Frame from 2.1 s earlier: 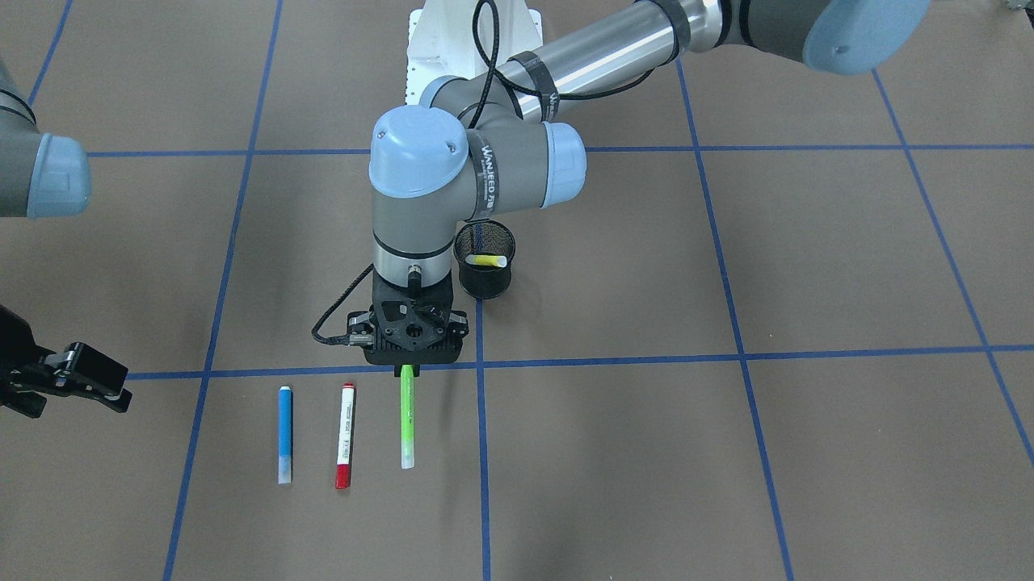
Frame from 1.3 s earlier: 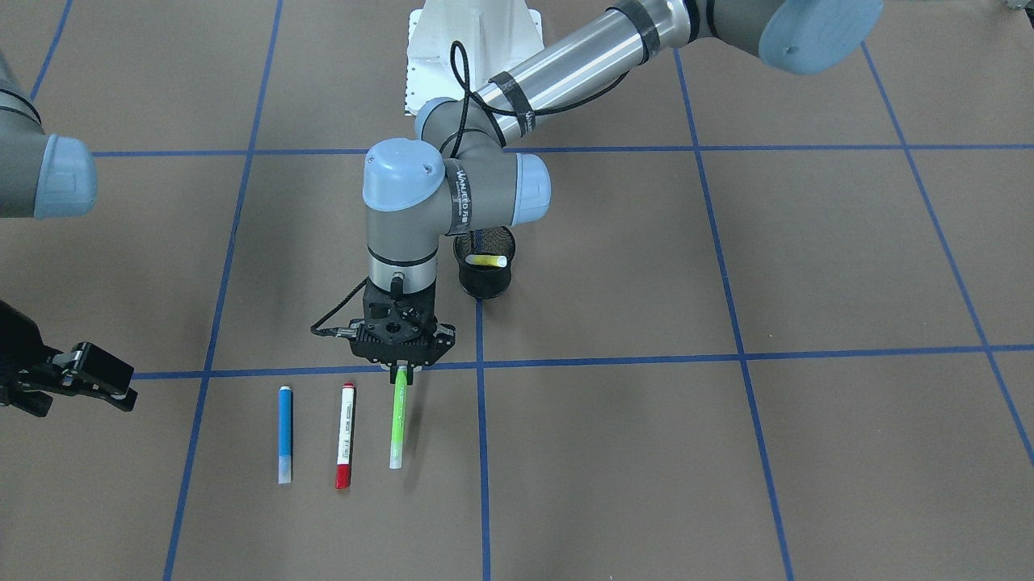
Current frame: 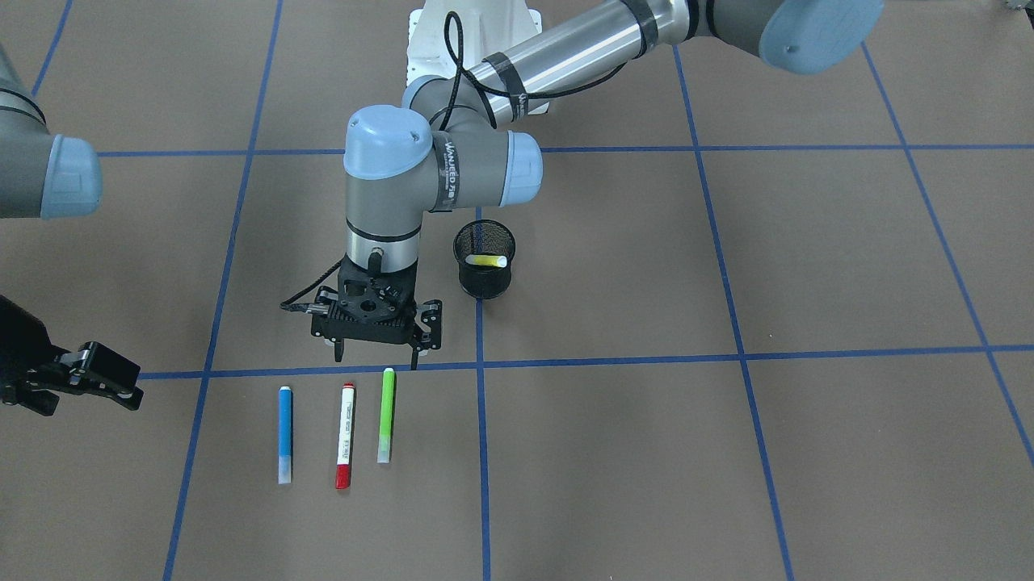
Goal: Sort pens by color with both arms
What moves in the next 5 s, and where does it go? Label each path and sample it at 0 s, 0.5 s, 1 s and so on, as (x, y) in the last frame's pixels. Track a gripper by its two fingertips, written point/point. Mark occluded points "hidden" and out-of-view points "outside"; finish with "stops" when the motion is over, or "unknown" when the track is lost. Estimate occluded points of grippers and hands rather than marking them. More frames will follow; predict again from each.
robot's left gripper: (412, 362)/(344, 354) (460, 330)/(386, 324) (598, 306)/(525, 294) (686, 311)/(614, 296) (754, 318)/(685, 298) (780, 313)/(711, 293) (783, 308)/(715, 288) (786, 309)/(718, 289) (810, 313)/(741, 291) (846, 311)/(779, 286) (848, 311)/(781, 286)
robot's right gripper: (137, 400)/(59, 406) (145, 402)/(66, 407) (211, 390)/(130, 405) (302, 357)/(226, 379) (411, 310)/(334, 330) (495, 288)/(420, 306) (526, 285)/(454, 302) (549, 282)/(480, 297) (553, 274)/(486, 290) (554, 266)/(492, 282) (541, 264)/(490, 281)

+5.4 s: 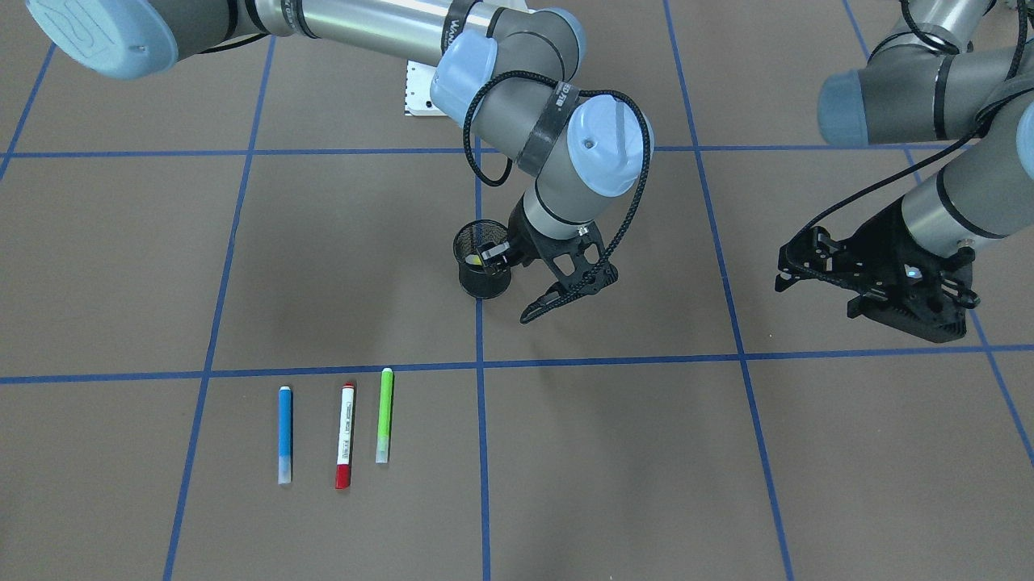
yellow marker: (486, 260) (486, 260) (485, 258) (481, 251) (477, 245) (474, 246) (476, 290) (480, 352) (480, 405) (467, 424) (457, 426)
robot's right gripper: (524, 261)/(494, 273) (515, 260)/(494, 268) (507, 263)/(491, 269) (505, 263)/(495, 267) (501, 243)/(489, 247) (492, 244)/(479, 247) (491, 275)/(476, 278) (488, 345)/(472, 347) (490, 396)/(475, 396) (480, 417)/(466, 415) (457, 411)/(444, 408)

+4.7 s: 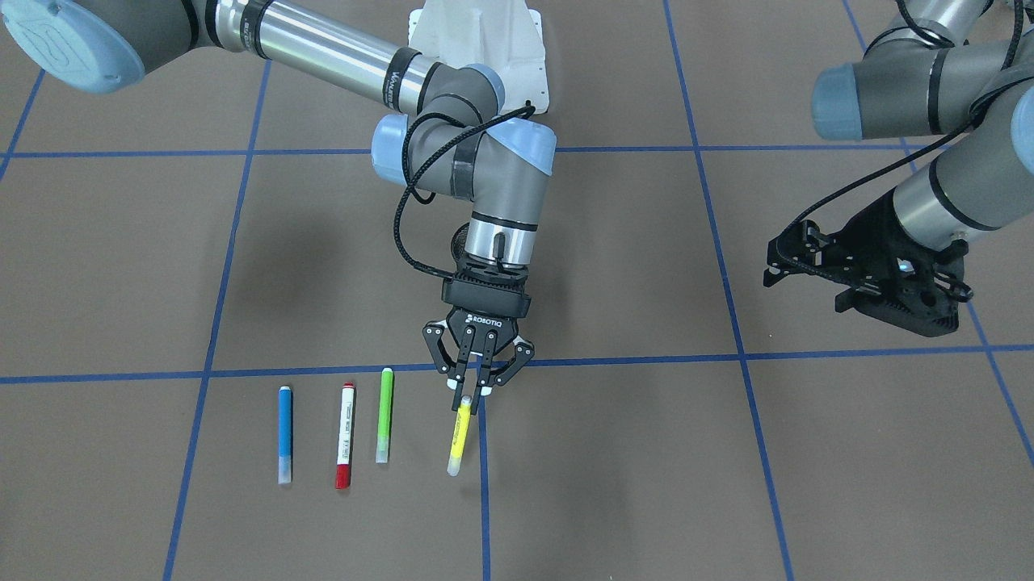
robot's left gripper: (835, 305)/(768, 281) (836, 307)/(769, 282) (835, 306)/(768, 282) (835, 306)/(768, 281) (841, 303)/(773, 279) (901, 316)/(825, 293) outside/(969, 300) outside outside outside outside
robot's right gripper: (471, 415)/(457, 413) (456, 409)/(442, 405) (476, 407)/(426, 395) (499, 410)/(431, 398) (469, 421)/(396, 413) (338, 410)/(254, 413) (120, 392)/(26, 408) outside outside outside outside

